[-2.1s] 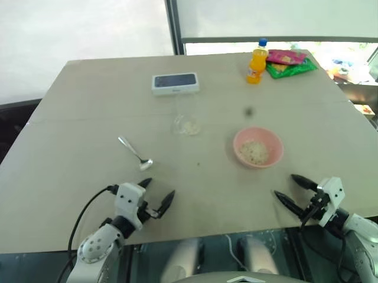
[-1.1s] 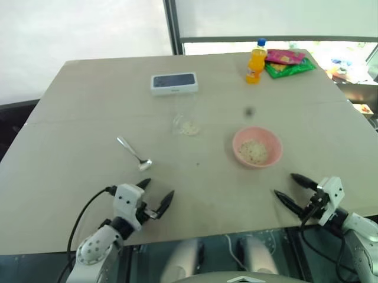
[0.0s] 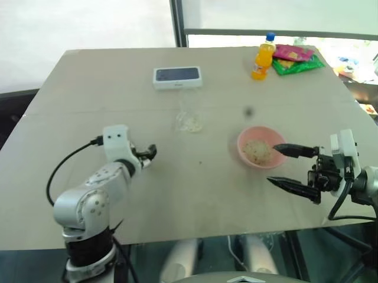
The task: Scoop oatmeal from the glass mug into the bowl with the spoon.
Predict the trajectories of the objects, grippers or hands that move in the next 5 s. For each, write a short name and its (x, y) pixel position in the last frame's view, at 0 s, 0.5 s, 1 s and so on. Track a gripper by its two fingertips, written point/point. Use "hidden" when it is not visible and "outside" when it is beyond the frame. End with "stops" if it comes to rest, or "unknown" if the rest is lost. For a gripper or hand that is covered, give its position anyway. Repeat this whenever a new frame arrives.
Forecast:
metal spoon: (136, 154) (136, 154) (118, 159) (114, 149) (159, 107) (203, 129) (213, 142) (215, 141) (220, 134) (244, 116) (246, 113)
left gripper: (126, 144)/(154, 145) (125, 153)/(143, 152) (118, 163)/(121, 162) (114, 156)/(118, 154) (155, 114)/(159, 115) (195, 136)/(198, 139) (206, 146)/(208, 148) (204, 147)/(208, 152) (193, 148)/(208, 162) (156, 124)/(174, 135) (157, 118)/(175, 127)
right gripper: (272, 147)/(266, 177) (273, 147)/(265, 176) (267, 140)/(259, 169) (265, 136)/(256, 164) (249, 130)/(240, 154) (227, 134)/(216, 146) (214, 126)/(206, 131) (216, 125)/(214, 127) (224, 116)/(223, 118) (252, 98)/(250, 99) (254, 96)/(252, 97)

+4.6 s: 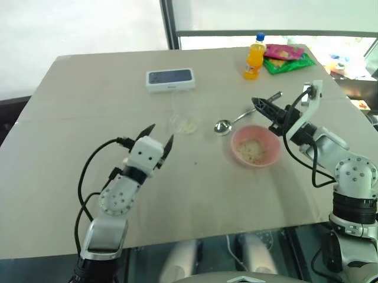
metal spoon: (245, 115) (247, 113) (247, 113) (247, 116) (245, 97) (235, 80) (222, 107) (221, 113) (228, 108) (244, 99) (253, 97)
clear glass mug: (185, 113) (185, 113) (184, 113) (180, 113) (185, 116) (201, 112) (210, 110) (212, 114) (210, 117) (209, 121) (213, 123)
left gripper: (155, 123)/(174, 134) (157, 116)/(175, 125) (157, 111)/(172, 117) (157, 110)/(166, 112) (168, 105)/(171, 106) (190, 91)/(193, 94) (204, 85)/(207, 89) (209, 89)/(211, 93) (206, 92)/(208, 95) (202, 96)/(204, 99) (203, 98)/(205, 101)
right gripper: (253, 97)/(252, 98) (254, 96)/(253, 97) (255, 97)/(253, 98) (254, 100)/(252, 101) (253, 78)/(251, 80) (240, 60)/(238, 63) (221, 91)/(218, 94) (222, 98)/(219, 101) (235, 92)/(233, 94) (255, 82)/(253, 83) (266, 80)/(264, 82)

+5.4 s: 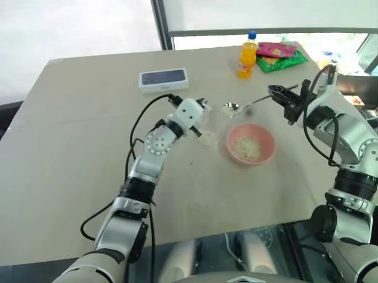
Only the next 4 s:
metal spoon: (257, 101) (259, 108) (260, 116) (253, 111) (228, 78) (213, 111) (203, 122) stops
clear glass mug: (214, 123) (208, 124) (201, 125) (198, 126) (200, 127) (199, 127) (197, 127) stops
left gripper: (204, 98)/(206, 101) (196, 101)/(199, 103) (186, 103)/(189, 105) (180, 106)/(184, 108) (183, 107)/(186, 109) (183, 106)/(187, 109) (180, 106)/(186, 110) (174, 111)/(184, 120) (159, 128)/(171, 134)
right gripper: (270, 85)/(268, 87) (267, 92)/(265, 95) (261, 101)/(259, 104) (252, 94)/(249, 97) (232, 58)/(230, 59) (220, 87)/(214, 89) (234, 73)/(216, 79) (239, 77)/(221, 83) (281, 97)/(263, 106)

